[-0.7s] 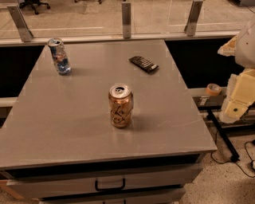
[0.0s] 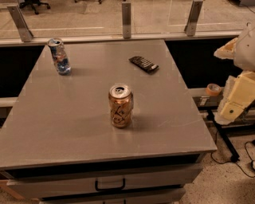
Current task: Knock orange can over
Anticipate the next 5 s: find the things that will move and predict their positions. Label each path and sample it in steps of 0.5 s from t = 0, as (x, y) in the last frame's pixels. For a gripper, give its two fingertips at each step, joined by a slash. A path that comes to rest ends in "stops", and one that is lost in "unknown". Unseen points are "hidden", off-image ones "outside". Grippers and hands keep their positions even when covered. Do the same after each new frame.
orange soda can: (121, 106) (121, 106) (121, 106) (121, 106) (121, 106) (121, 106) (121, 106) (120, 104) (117, 99) (114, 89) (108, 86)
robot gripper: (215, 54)/(220, 122) (201, 67)/(201, 132) (188, 70)/(186, 136) (175, 69)/(173, 136) (165, 74)/(159, 139) (153, 81)/(142, 143) (136, 84)/(125, 139) (123, 85)/(113, 131) (115, 83)/(109, 117) (109, 76)/(106, 103) (104, 75)/(103, 101)

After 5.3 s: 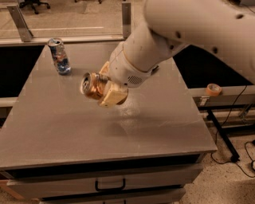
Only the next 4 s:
orange soda can: (104, 89) (115, 94) (125, 97) (131, 102) (133, 108) (133, 110) (132, 107) (133, 109) (132, 107)
robot gripper: (100, 77)/(100, 104) (113, 86)/(115, 110) (125, 90)/(126, 113) (130, 89)/(132, 117) (129, 79)/(136, 123) (129, 72)/(138, 127) (132, 72)/(138, 127) (149, 62)/(146, 119) (177, 47)/(160, 106)

